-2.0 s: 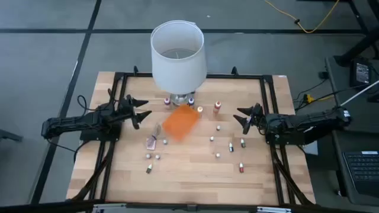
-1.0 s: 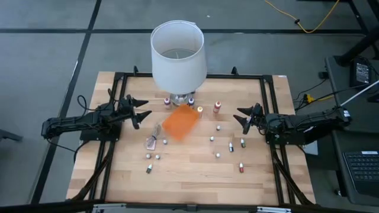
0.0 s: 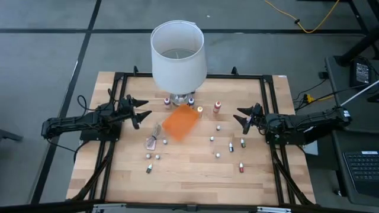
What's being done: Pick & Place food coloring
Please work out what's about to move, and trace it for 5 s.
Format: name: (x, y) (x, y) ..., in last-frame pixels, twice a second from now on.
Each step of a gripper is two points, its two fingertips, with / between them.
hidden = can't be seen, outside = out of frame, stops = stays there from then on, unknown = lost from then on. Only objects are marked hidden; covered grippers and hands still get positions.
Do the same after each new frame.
robot's right gripper: (233, 115)/(237, 109) (233, 115)/(237, 109) (233, 115)/(237, 109) (233, 115)/(237, 109) (233, 115)/(237, 109) (233, 114)/(237, 108) (246, 95)/(252, 90) (249, 87)/(258, 85) (243, 102)/(253, 102) (244, 120)/(254, 119) (240, 130)/(249, 129)

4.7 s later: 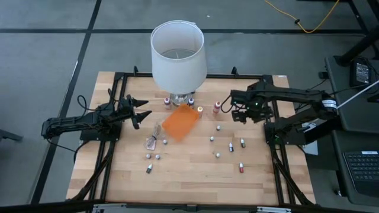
robot's right gripper: (244, 125)/(253, 124) (240, 132)/(250, 132) (237, 136)/(246, 135) (238, 139)/(247, 138) (237, 140)/(245, 139) (238, 142)/(247, 141) (237, 141)/(245, 141) (237, 141)/(245, 141) (240, 143)/(245, 143) (240, 142)/(244, 142) (239, 139)/(242, 139)

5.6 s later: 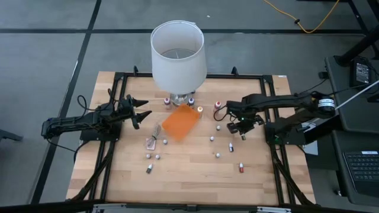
robot's right gripper: (241, 135)/(243, 134) (236, 142)/(237, 141) (221, 149)/(222, 148) (200, 142)/(201, 140) (189, 129)/(190, 128) (178, 126)/(179, 124) (176, 127)/(177, 126) (179, 122)/(180, 121) (180, 124)/(182, 122) (180, 125)/(181, 124) (180, 127)/(182, 125)

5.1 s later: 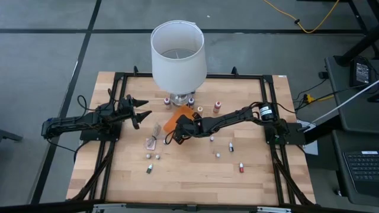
robot's right gripper: (180, 127)/(182, 125) (179, 127)/(181, 125) (177, 128)/(181, 124) (175, 126)/(179, 121) (183, 127)/(187, 122) (206, 131)/(211, 127) (232, 142)/(238, 140) (239, 156)/(245, 155) (238, 161)/(244, 161) stops

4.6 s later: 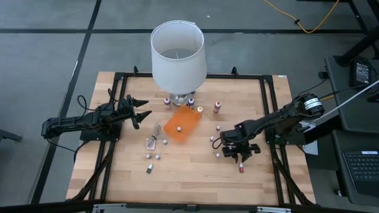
red food coloring bottle: (241, 168) (241, 168) (243, 169) (243, 169) (243, 169) (243, 169) (238, 165) (235, 159) hidden hidden hidden
robot's right gripper: (236, 163)/(242, 162) (237, 165)/(243, 164) (237, 166)/(243, 165) (238, 167)/(244, 166) (239, 170)/(245, 168) (241, 169)/(244, 168) (236, 163)/(238, 162) (228, 151)/(230, 149) (200, 133)/(202, 131) (180, 126)/(182, 124) (173, 123)/(174, 120)

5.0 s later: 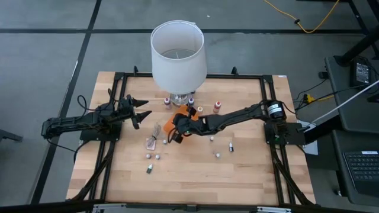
robot's right gripper: (173, 123)/(174, 120) (171, 125)/(172, 123) (172, 125)/(173, 123) (172, 125)/(173, 123) (172, 127)/(174, 123) (169, 126)/(171, 121) (171, 121)/(175, 114) (196, 122)/(201, 116) (221, 118)/(228, 116) (228, 124)/(236, 123) (226, 134)/(233, 134)

